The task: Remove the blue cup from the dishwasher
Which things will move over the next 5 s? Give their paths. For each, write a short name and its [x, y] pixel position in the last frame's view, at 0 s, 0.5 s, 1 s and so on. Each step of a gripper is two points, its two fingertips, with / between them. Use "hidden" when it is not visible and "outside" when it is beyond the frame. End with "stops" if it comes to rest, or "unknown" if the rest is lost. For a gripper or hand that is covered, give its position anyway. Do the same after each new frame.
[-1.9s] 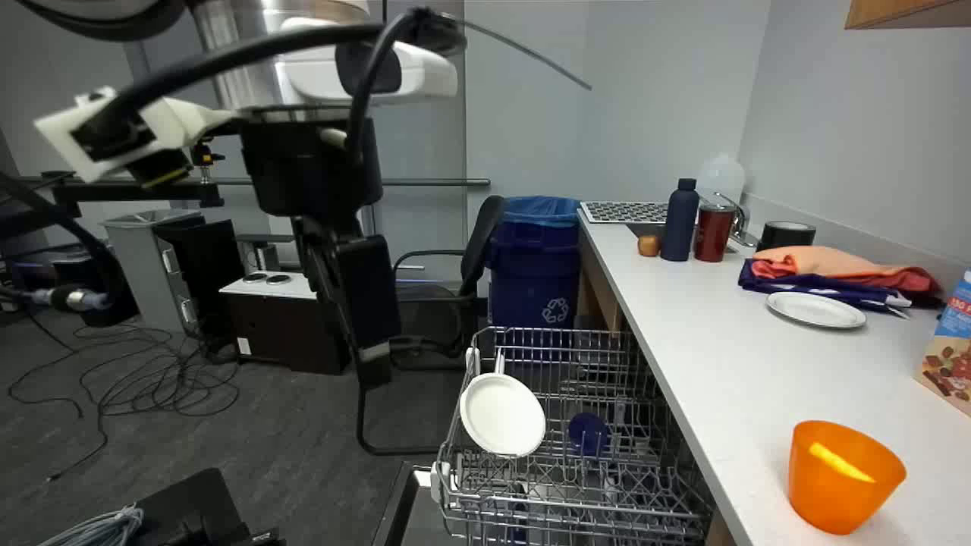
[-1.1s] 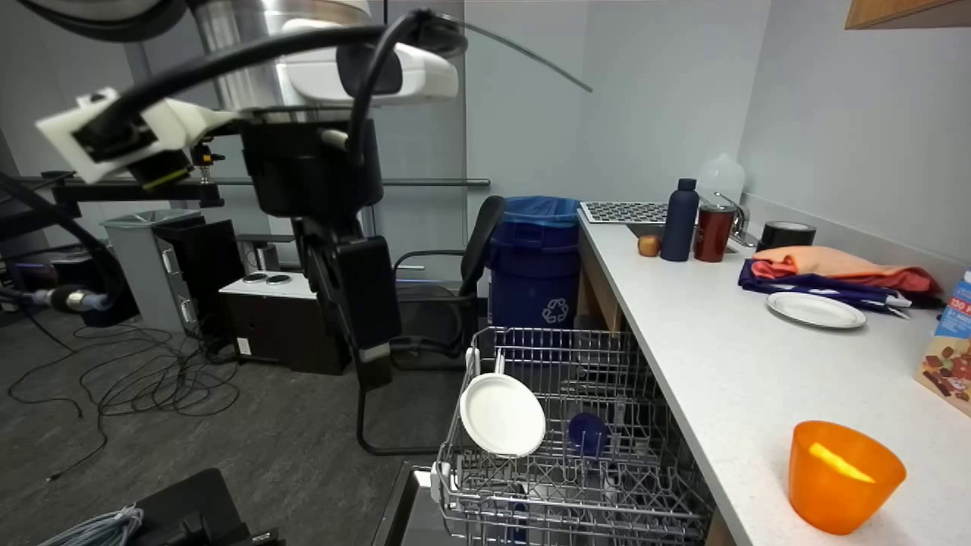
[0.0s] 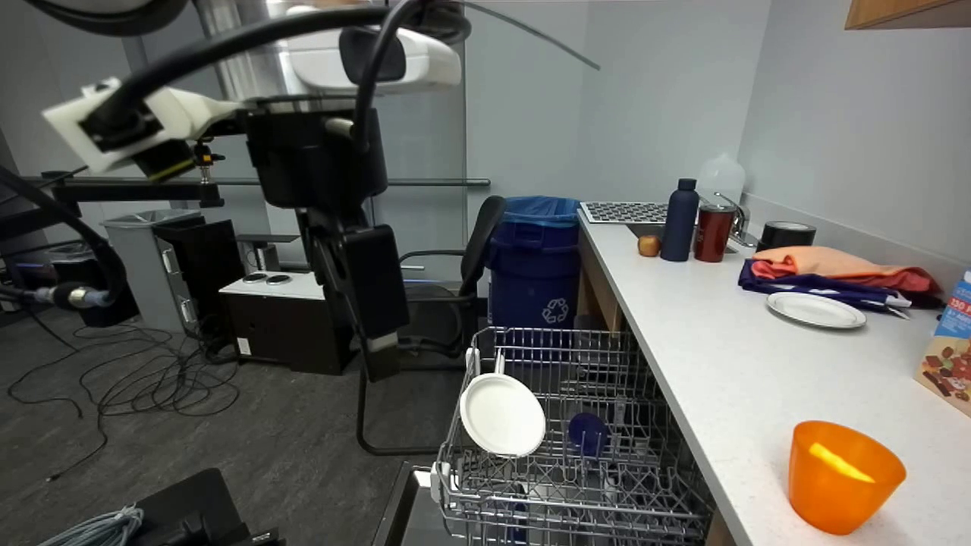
gripper: [385, 372]/[349, 325] [398, 361]/[361, 318] [396, 364]/[358, 320] [394, 367]/[355, 323] [394, 367]/[355, 323] [394, 367]/[355, 323] [411, 356]/[371, 315] [472, 317]/[425, 288] [503, 301]/[455, 277] [503, 305]/[455, 280] [518, 296]/[479, 274]

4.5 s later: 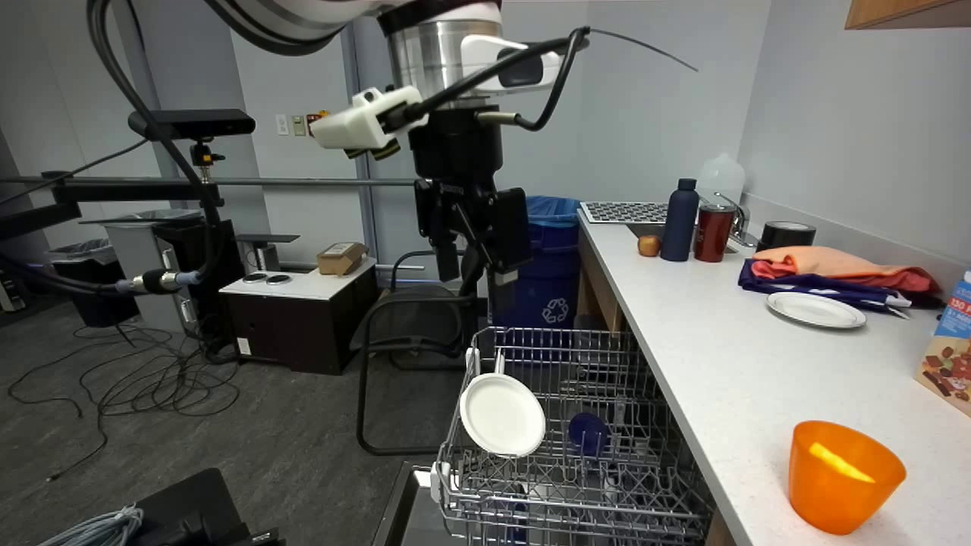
gripper: [502, 305]/[454, 280] [518, 297]/[478, 275] [531, 286]/[503, 265] [561, 291]/[534, 270] [562, 289]/[535, 268] [565, 298]/[537, 276] [585, 351]/[556, 326] [598, 365]/[568, 339] [600, 360]/[569, 334] [592, 359]/[560, 334] [592, 360]/[560, 334]

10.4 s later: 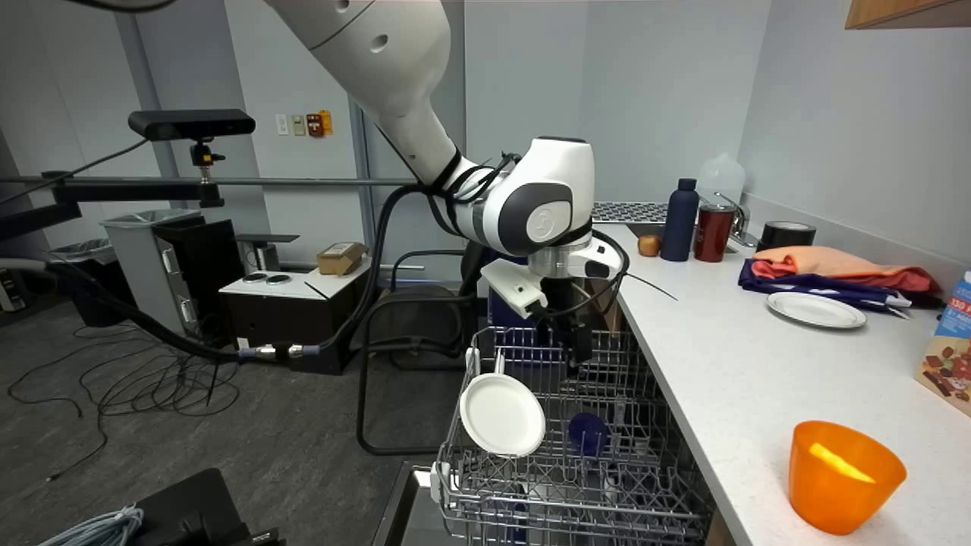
blue cup: [587, 434] [587, 434] [587, 434] [587, 434] [587, 434] [587, 434] [587, 434] [586, 431] [587, 427] [591, 416] [586, 386]
gripper: [571, 373]/[543, 345] [571, 372]/[543, 344] [572, 375]/[545, 349] [580, 396]/[554, 373] [596, 417]/[572, 392] [600, 419]/[578, 393] [594, 423]/[575, 395] [591, 430]/[576, 404] [588, 421]/[583, 411] [588, 412]/[587, 410] [585, 388]/[584, 387]

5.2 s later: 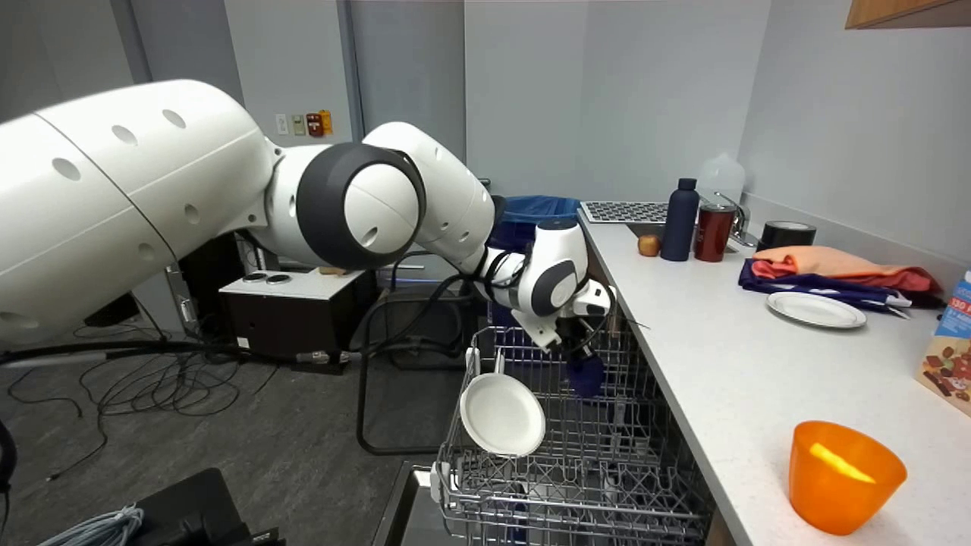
blue cup: [584, 375] [578, 321] [602, 269] [655, 247] [674, 291] [693, 334] [702, 347] stops
gripper: [578, 369]/[577, 368] [567, 321]/[566, 320] [588, 265]/[587, 264] [651, 243]/[649, 243] [690, 282]/[689, 281] [688, 329]/[687, 328] [690, 341]/[687, 338] [702, 337]/[684, 318] [712, 296]/[686, 271] [683, 252]/[653, 230] [646, 244]/[611, 225]

